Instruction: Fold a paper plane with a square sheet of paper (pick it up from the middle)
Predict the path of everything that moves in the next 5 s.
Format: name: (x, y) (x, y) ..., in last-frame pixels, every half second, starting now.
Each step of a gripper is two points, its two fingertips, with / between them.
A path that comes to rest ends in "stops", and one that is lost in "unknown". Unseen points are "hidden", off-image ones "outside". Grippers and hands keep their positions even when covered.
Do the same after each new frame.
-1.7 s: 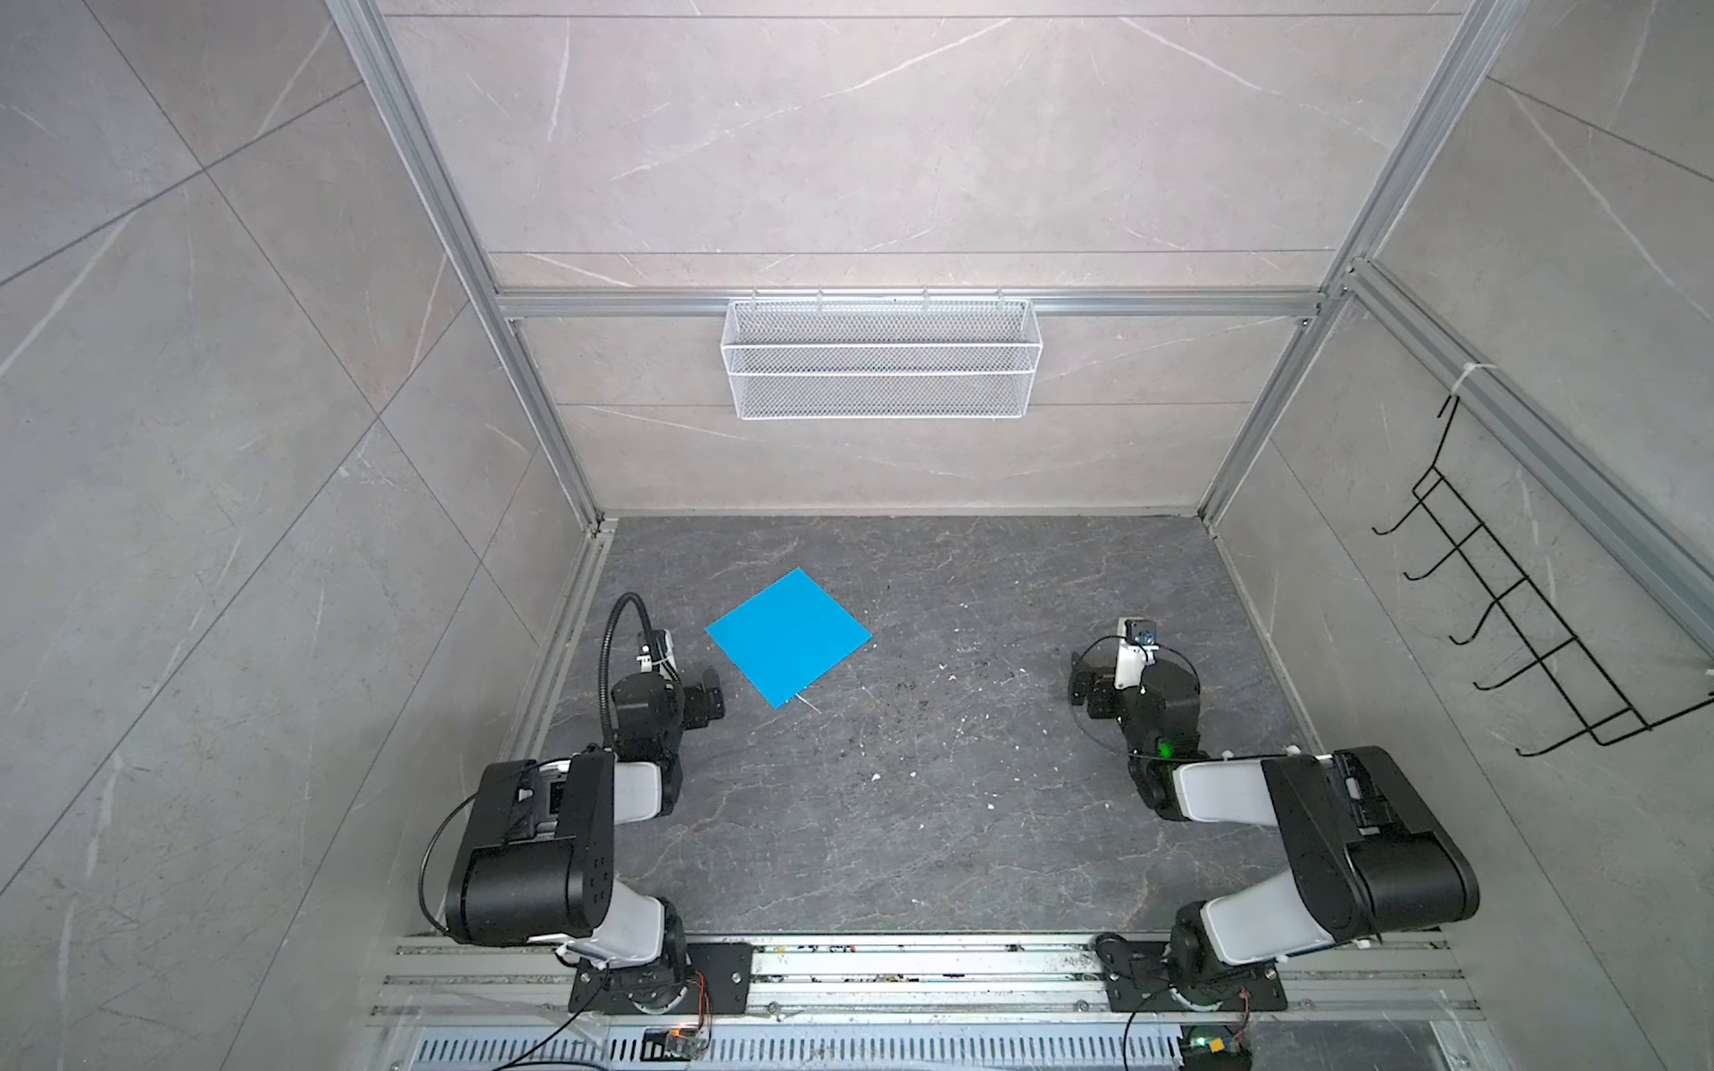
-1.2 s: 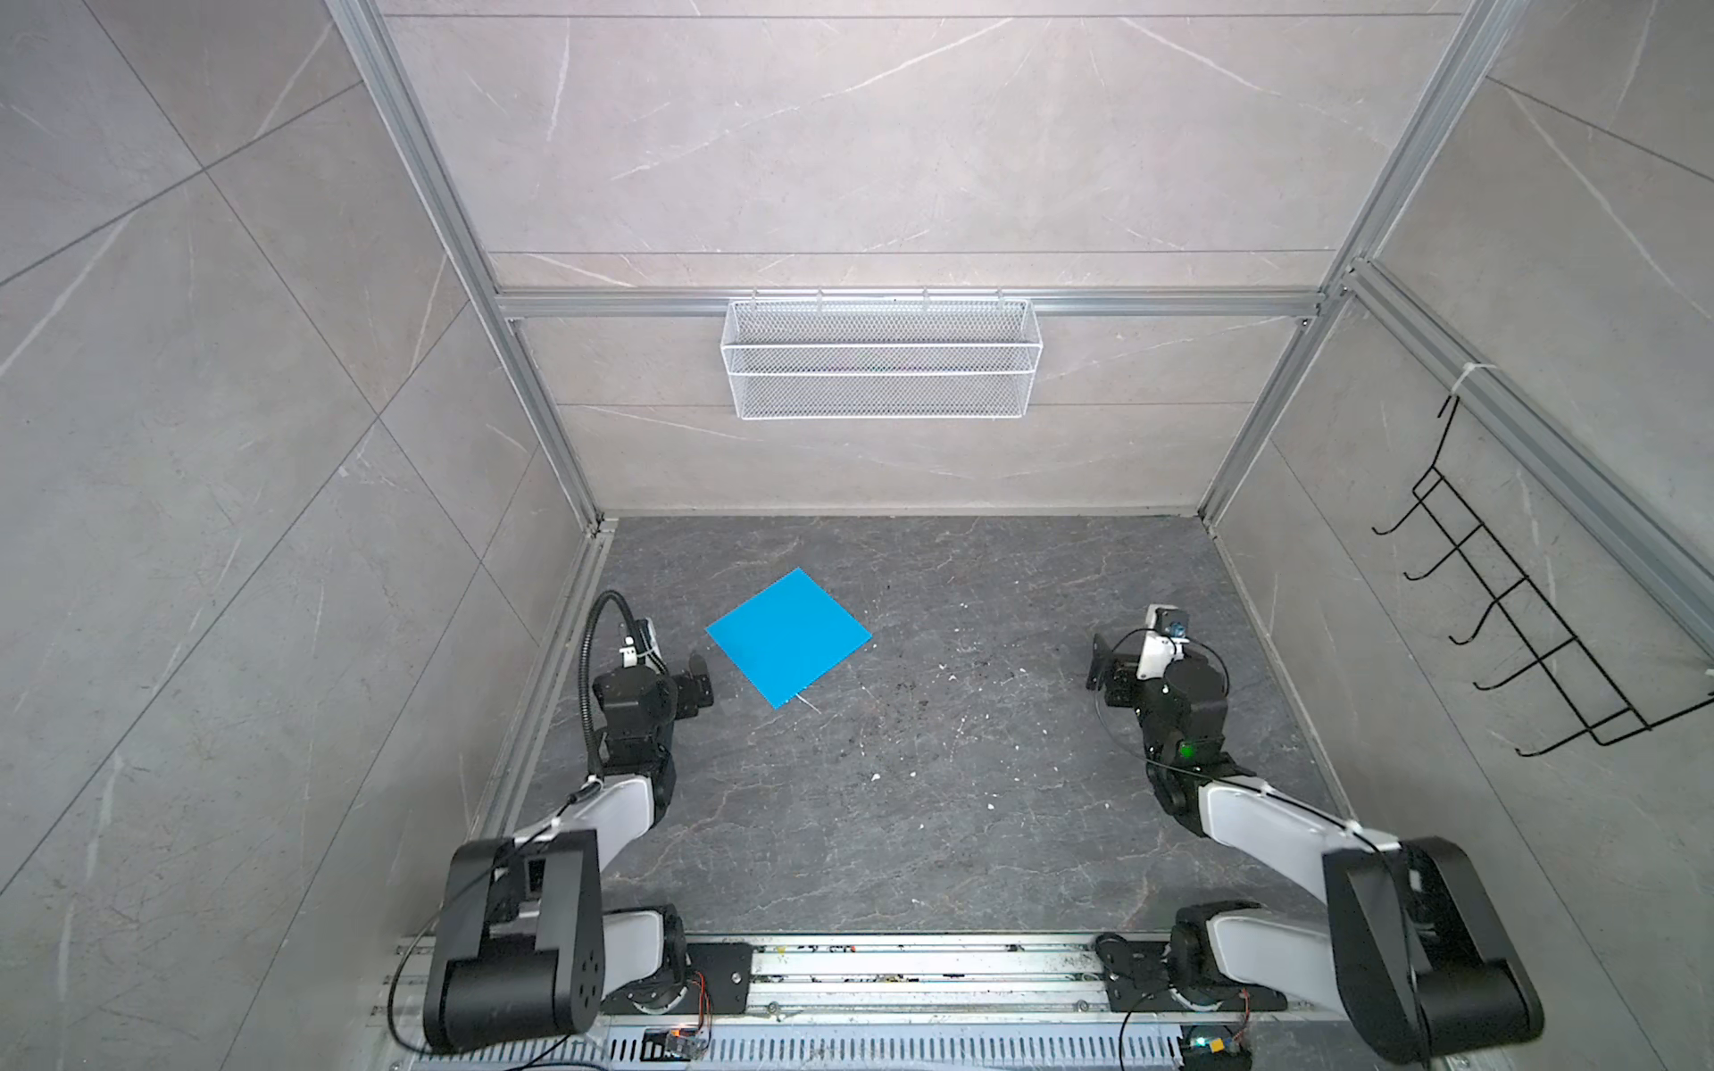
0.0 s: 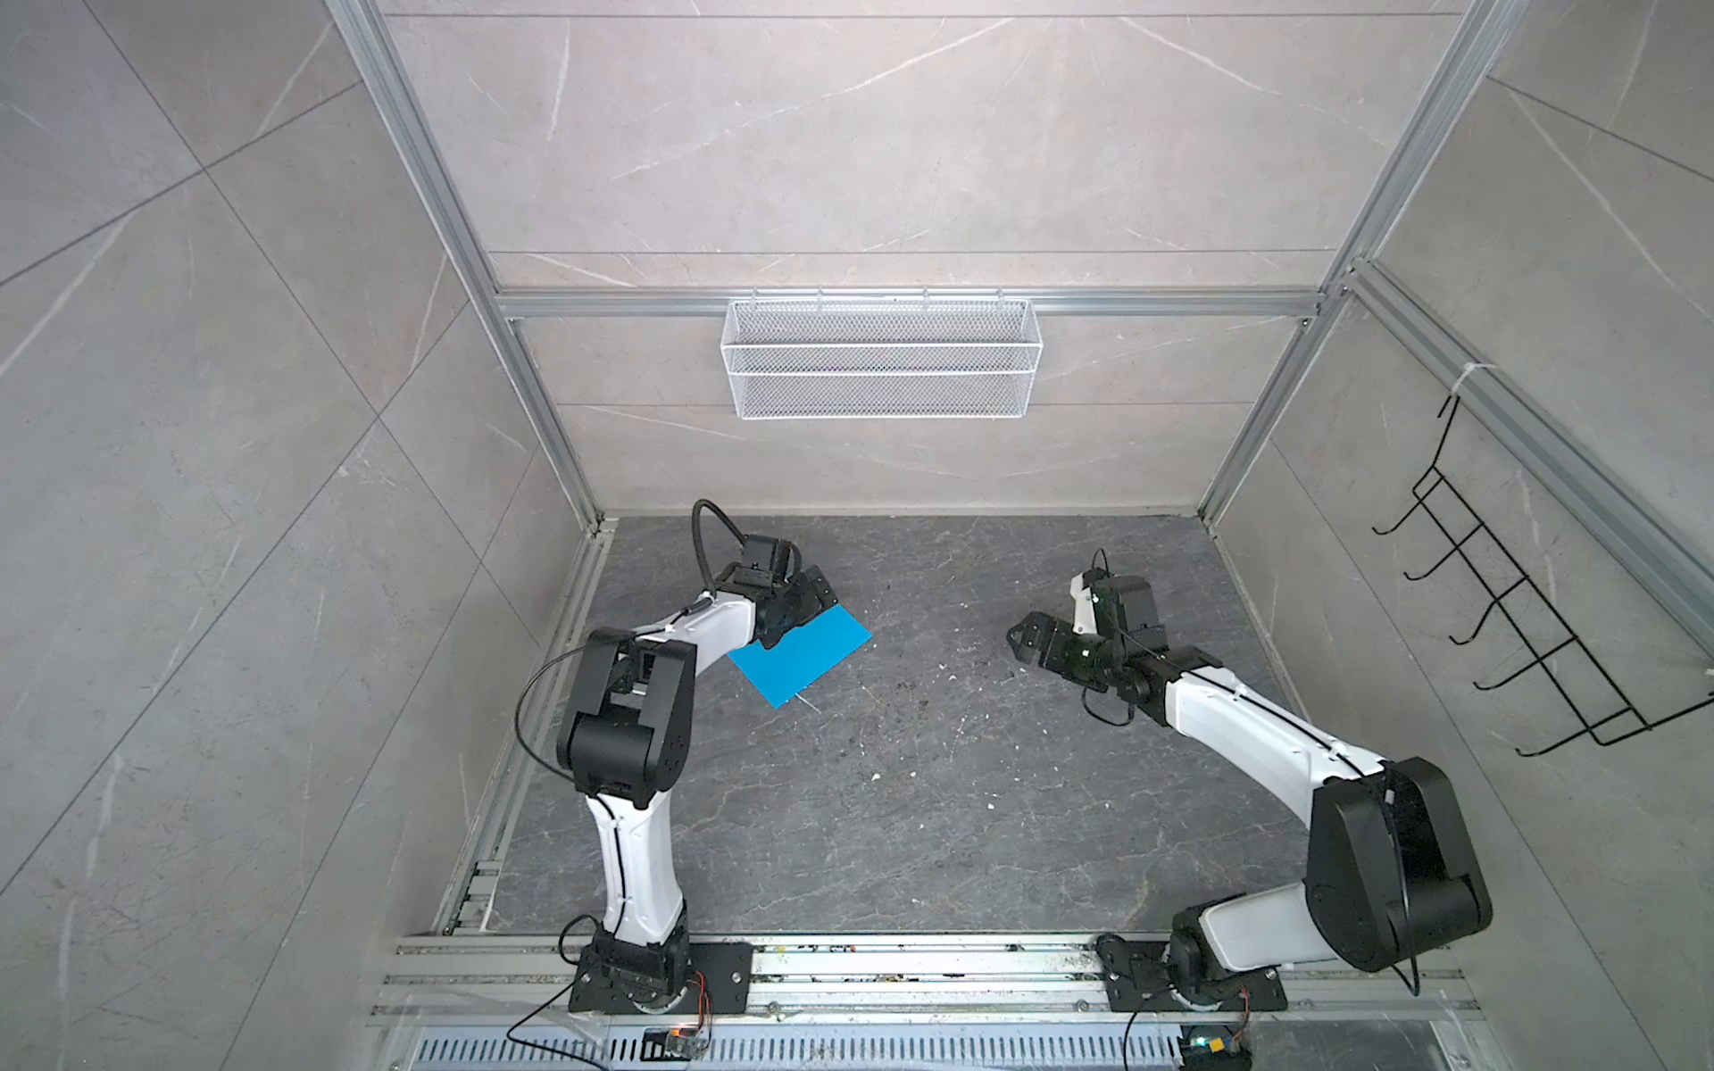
blue square paper sheet: (790, 637) (801, 639) (863, 700) (904, 743) stops
robot's left gripper: (793, 616)/(835, 586) (818, 625)/(860, 598) (880, 692)/(926, 667) (926, 740)/(975, 709) (793, 698)/(833, 654) (810, 727)/(853, 688) (864, 746)/(903, 716) (872, 746)/(909, 716) (875, 744)/(913, 712) (875, 745)/(905, 722) (877, 743)/(901, 729)
robot's right gripper: (1009, 635)/(1061, 655) (1003, 633)/(1054, 654) (1007, 639)/(1058, 660) (1018, 652)/(1073, 670) (929, 722)/(992, 715) (902, 742)/(961, 733) (911, 742)/(957, 740) (923, 740)/(956, 741) (917, 740)/(943, 742) (905, 744)/(926, 746) (901, 744)/(919, 746)

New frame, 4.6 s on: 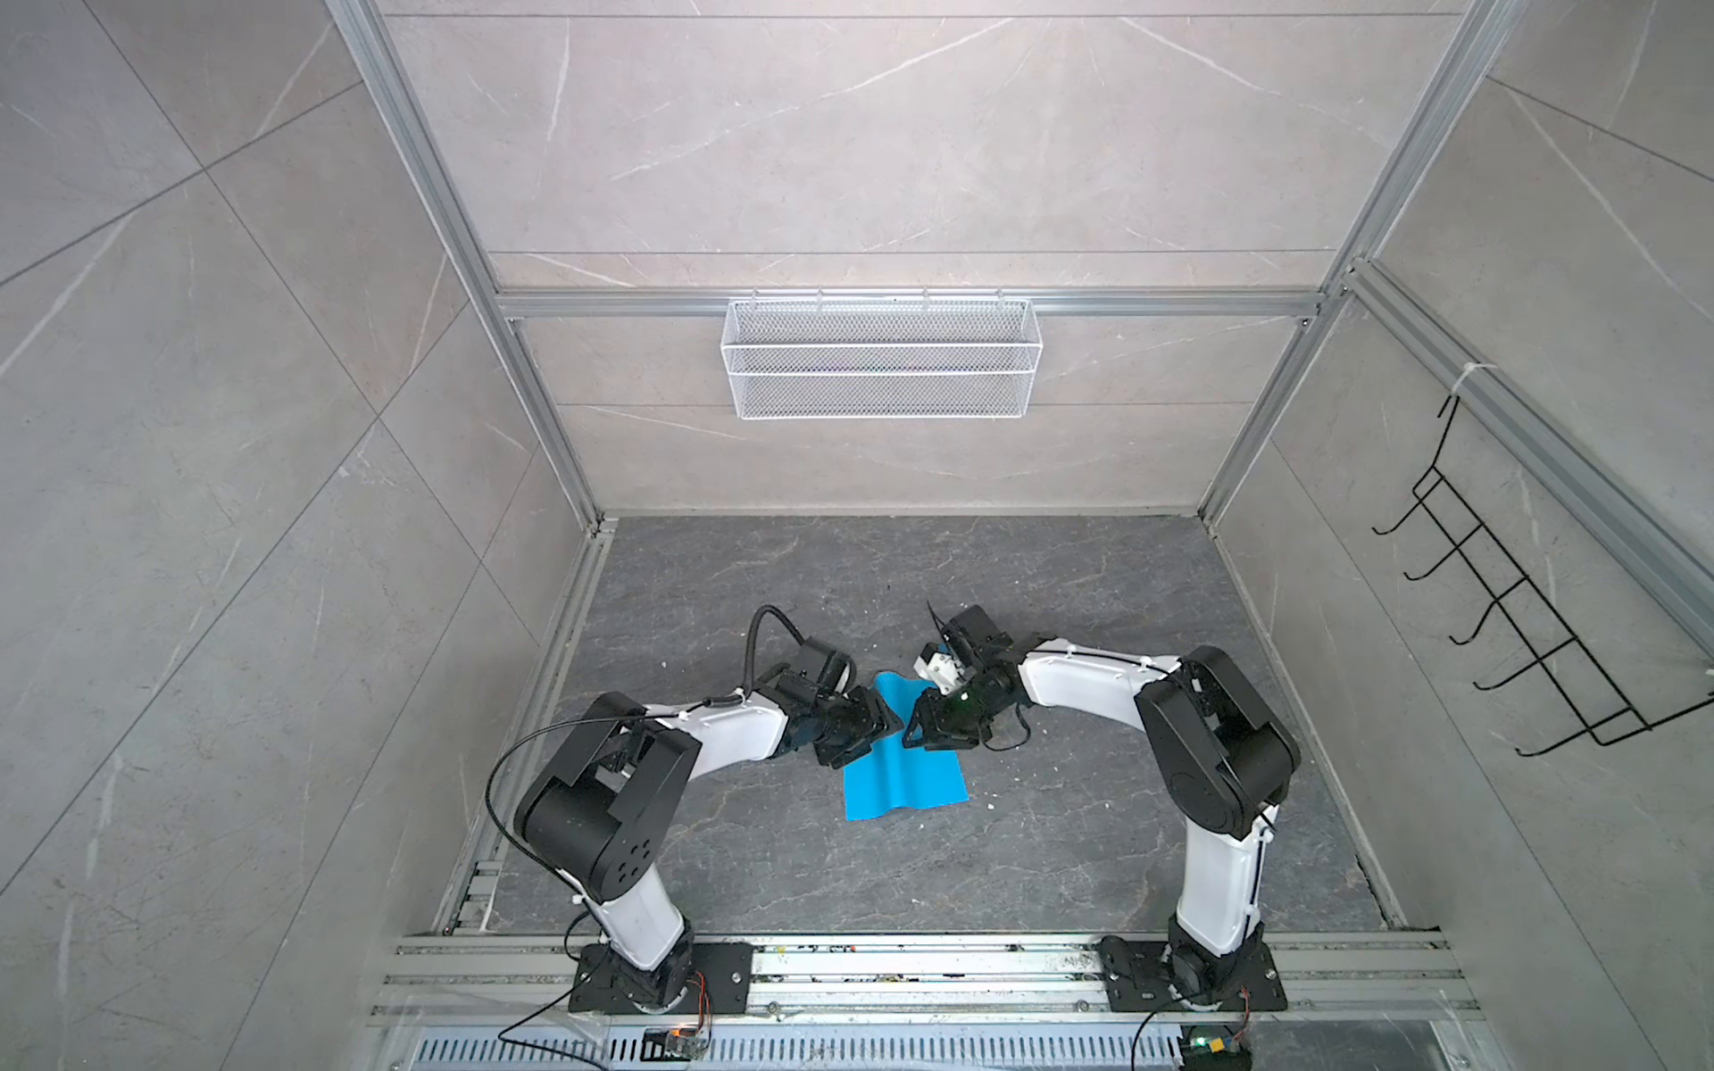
blue square paper sheet: (903, 744) (900, 744) (905, 734) (936, 720) (938, 730) (933, 734) (900, 736) (874, 733) (865, 731) stops
robot's left gripper: (875, 745)/(904, 724) (879, 744)/(898, 732) (889, 728)/(900, 724) (920, 707)/(929, 702) (911, 732)/(923, 724) (902, 736)/(921, 725) (881, 734)/(908, 718) (853, 740)/(891, 725) (843, 719)/(890, 717) stops
robot's right gripper: (904, 745)/(924, 747) (901, 744)/(919, 746) (915, 734)/(933, 738) (954, 683)/(975, 690) (945, 723)/(960, 728) (941, 735)/(956, 739) (931, 732)/(945, 737) (928, 735)/(943, 739) (900, 727)/(913, 732) (897, 730)/(910, 735) (880, 720)/(891, 724)

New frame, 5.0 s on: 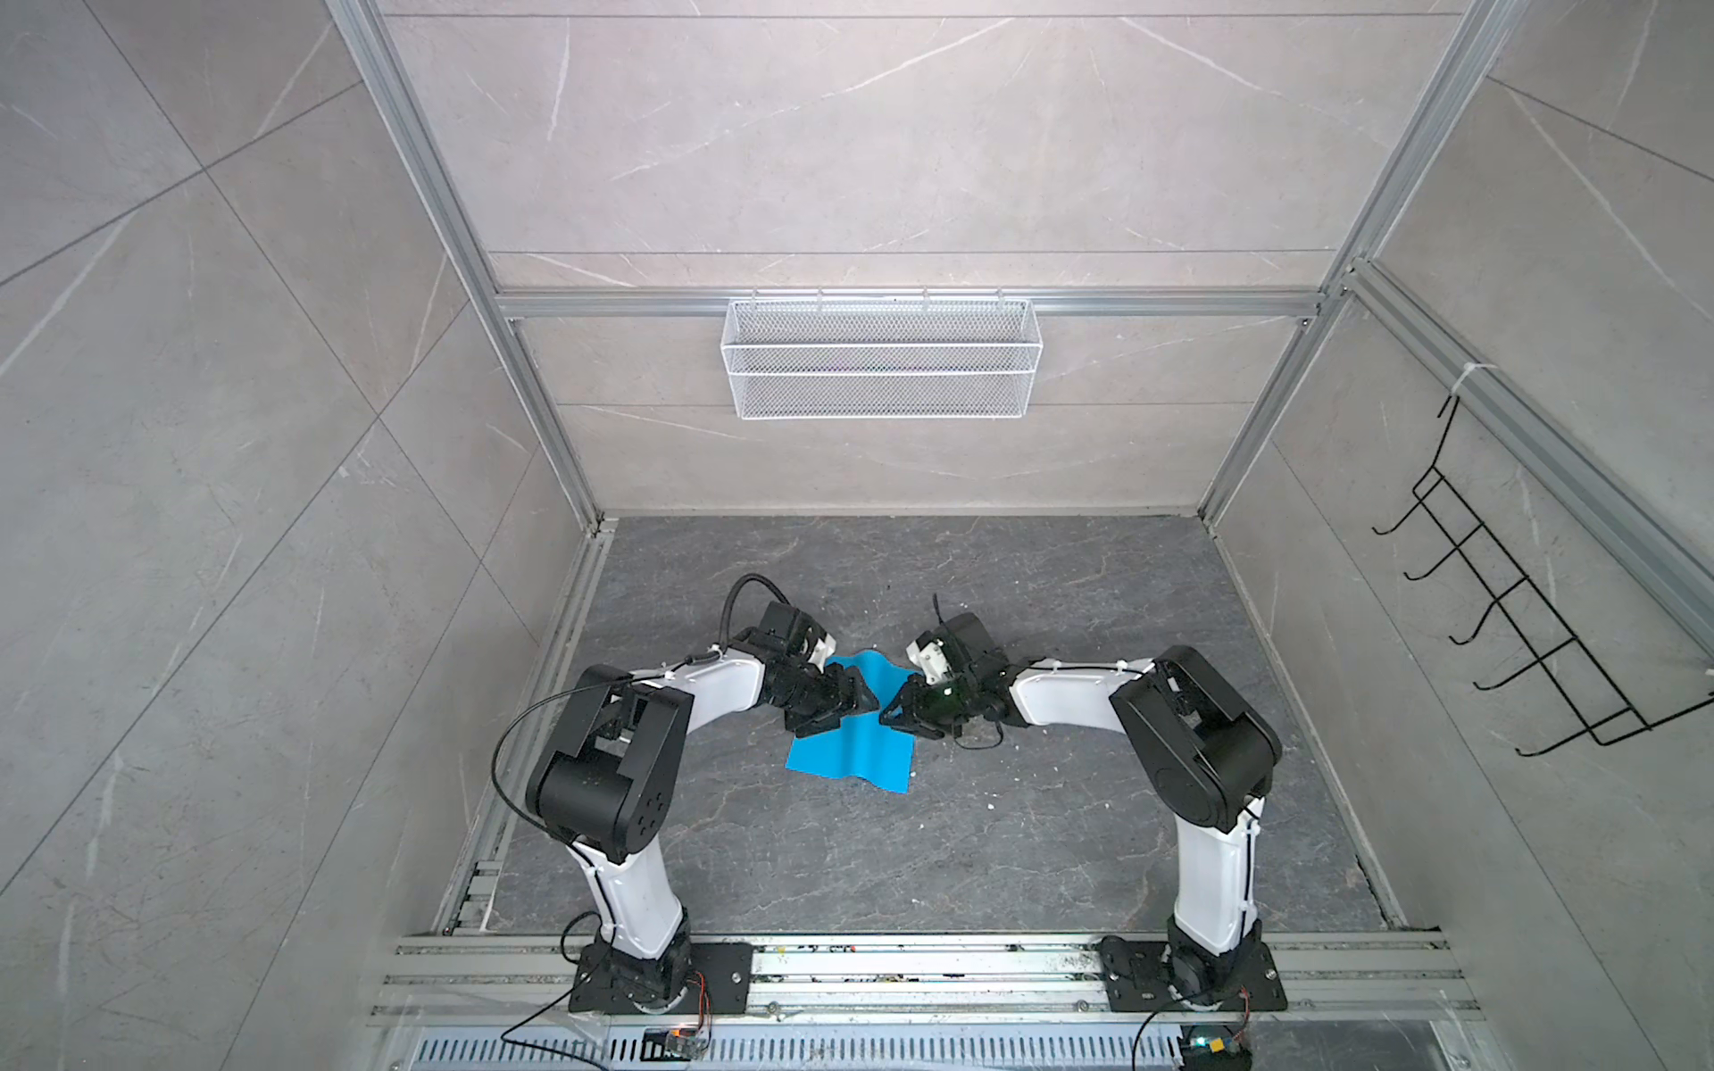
blue square paper sheet: (860, 720) (870, 715) (881, 709) (891, 705) (898, 711) (898, 719) (893, 723) (887, 726) stops
robot's left gripper: (844, 721)/(880, 705) (847, 718)/(873, 706) (853, 721)/(862, 717) (893, 705)/(899, 700) (893, 718)/(900, 712) (883, 729)/(893, 722) stops
robot's right gripper: (880, 720)/(891, 724) (865, 714)/(875, 718) (878, 712)/(888, 716) (929, 667)/(939, 672) (913, 703)/(925, 707) (907, 720)/(919, 723) stops

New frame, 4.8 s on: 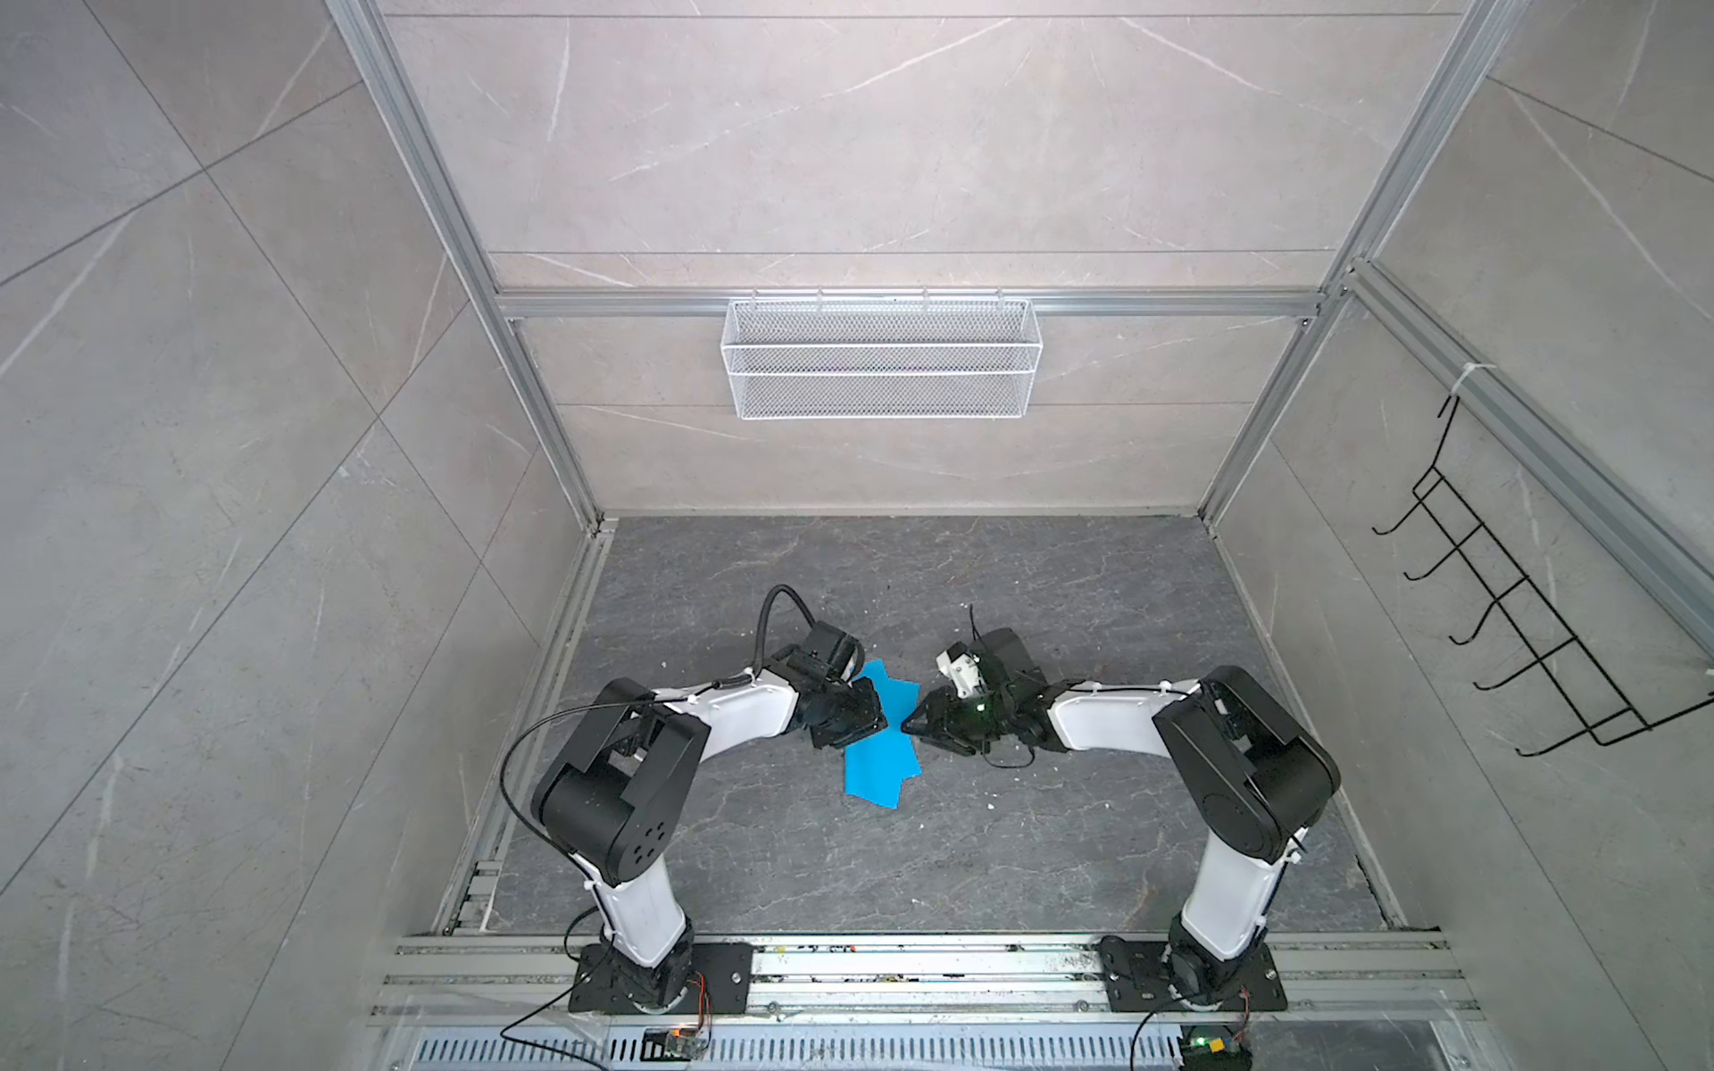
robot's left gripper: (872, 726)/(888, 719) (872, 718)/(887, 709) (869, 714)/(883, 706) (865, 712)/(880, 703) (838, 709)/(866, 690) (833, 721)/(862, 705) stops
robot's right gripper: (902, 727)/(920, 736) (899, 727)/(916, 736) (891, 729)/(907, 738) (893, 725)/(895, 726) (892, 716)/(893, 716) (891, 721)/(892, 721) (889, 723)/(890, 723) (884, 719)/(892, 721) (910, 695)/(922, 700) stops

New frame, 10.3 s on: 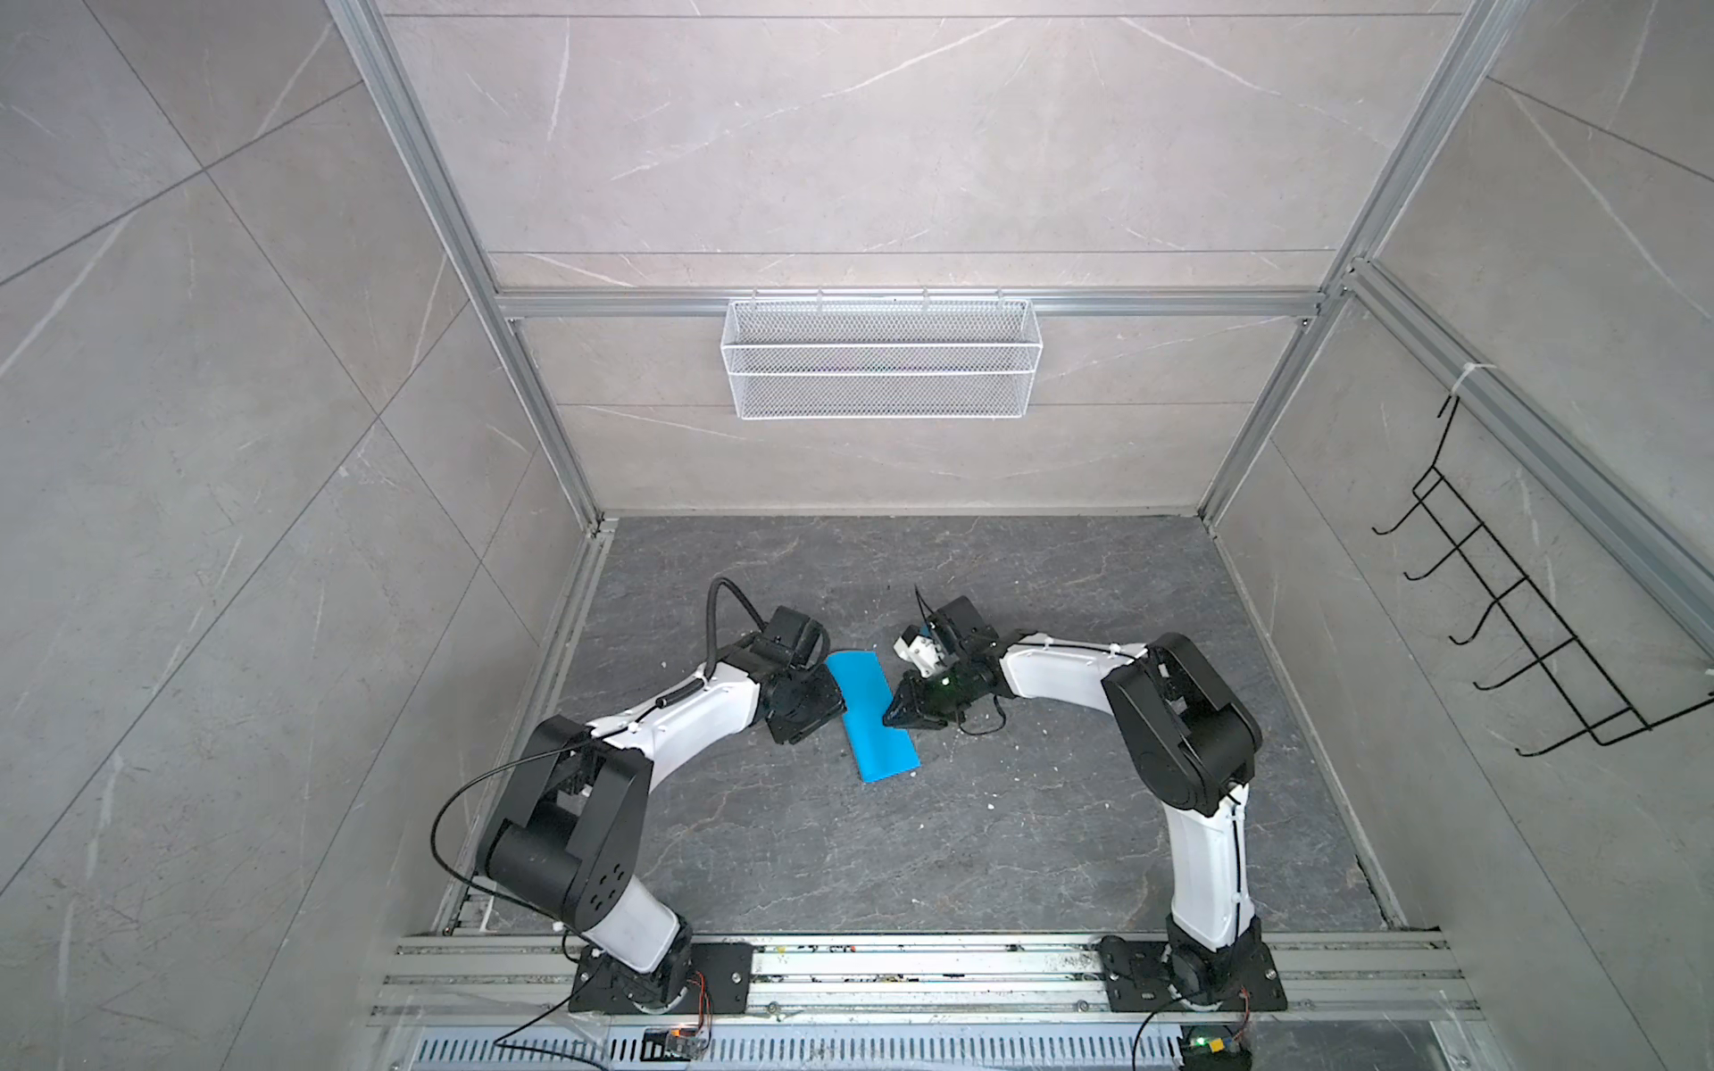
robot's left gripper: (822, 719)/(845, 704) (863, 712)/(875, 703) (855, 716)/(866, 708) (856, 716)/(867, 709) (860, 712)/(870, 704) (867, 708)/(876, 702) (866, 710)/(874, 705) (865, 710)/(873, 705) (865, 710)/(873, 705) (864, 711)/(875, 704) (853, 717)/(864, 711)
robot's right gripper: (886, 723)/(895, 724) (886, 723)/(895, 725) (885, 723)/(894, 725) (885, 723)/(894, 725) (886, 723)/(894, 725) (886, 723)/(894, 725) (891, 715)/(900, 717) (880, 687)/(883, 687) (883, 706)/(886, 706) stops

